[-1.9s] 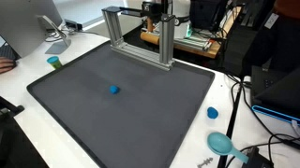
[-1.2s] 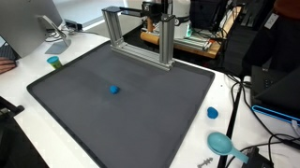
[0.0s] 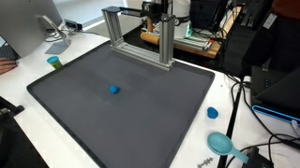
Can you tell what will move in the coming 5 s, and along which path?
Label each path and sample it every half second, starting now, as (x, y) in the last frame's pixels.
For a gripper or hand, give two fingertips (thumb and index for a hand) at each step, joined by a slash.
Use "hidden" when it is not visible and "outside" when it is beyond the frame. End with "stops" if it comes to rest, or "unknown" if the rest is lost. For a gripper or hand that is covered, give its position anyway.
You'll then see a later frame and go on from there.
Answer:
gripper: outside outside outside outside outside/(152, 4) (140, 5)/(153, 9) (143, 6)/(157, 10) (142, 5)/(156, 8) (142, 6)/(156, 9) (143, 6)/(157, 10) (144, 8)/(155, 11)

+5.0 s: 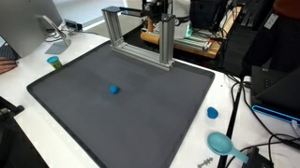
wooden roller with black grip block: (151, 25) (151, 25) (150, 25) (150, 25) (149, 24) (143, 25) (129, 31) (116, 38) (109, 47) (112, 59) (114, 71)
gripper: (144, 8)/(155, 11) (144, 8)/(155, 11) (143, 7)/(157, 10) (145, 9)/(153, 10) (145, 9)/(153, 11) (140, 3)/(149, 5) (122, 2)/(129, 4) (115, 13)/(121, 16) (100, 33)/(105, 37) (102, 44)/(107, 48) (109, 58)/(115, 62)

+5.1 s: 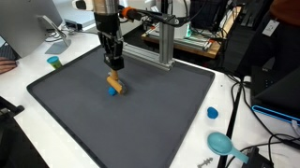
wooden roller with black grip block: (115, 75) (120, 72) (115, 69) (111, 70) (112, 73) (112, 74) (110, 73) (108, 72) (107, 72) (108, 75) (107, 76)
gripper: (110, 59)/(116, 64) (115, 56)/(122, 60) (111, 53)/(117, 57) (107, 54)/(112, 59) (108, 57)/(113, 62) (108, 60)/(113, 64) (113, 54)/(120, 59) (108, 52)/(116, 56) (102, 56)/(108, 61) (104, 59)/(110, 64) (102, 61)/(107, 66)

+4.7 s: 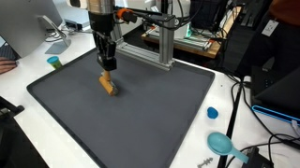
wooden roller with black grip block: (108, 76) (107, 77) (109, 77) (110, 77) (110, 76) (111, 76) (111, 75) (112, 75) (112, 74) (113, 74) (120, 69)
gripper: (103, 60)/(108, 64) (103, 62)/(107, 67) (104, 61)/(109, 66) (105, 62)/(110, 67) (106, 62)/(111, 66) (107, 61)/(112, 66) (107, 61)/(112, 66) (108, 61)/(113, 65) (108, 60)/(113, 65) (108, 60)/(114, 64) (113, 57)/(119, 61)

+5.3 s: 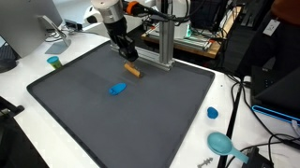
wooden roller with black grip block: (130, 63) (129, 70) (123, 70) (117, 70) (114, 72) (111, 77) (105, 81) (109, 81) (124, 68) (138, 47) (141, 42)
gripper: (124, 52)/(130, 55) (124, 58)/(131, 61) (114, 54)/(122, 57) (110, 55)/(116, 59) (109, 58)/(115, 62) (107, 63)/(113, 67) (101, 68)/(106, 72) (97, 71)/(103, 75) (119, 54)/(129, 56) (130, 34)/(141, 33) (131, 32)/(142, 29)

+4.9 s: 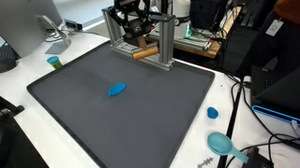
wooden roller with black grip block: (141, 40) (137, 46) (123, 49) (120, 51) (118, 53) (117, 54) (110, 62) (108, 69) (111, 73) stops
human hand on the left: outside outside outside outside outside outside outside outside (2, 58)/(9, 60) (6, 59)/(14, 62) (6, 59)/(15, 63)
gripper: (132, 31)/(142, 28) (128, 38)/(139, 34) (118, 39)/(128, 35) (113, 41)/(123, 37) (111, 43)/(120, 38) (107, 43)/(116, 37) (101, 53)/(110, 48) (100, 61)/(109, 56) (102, 65)/(111, 60) stops

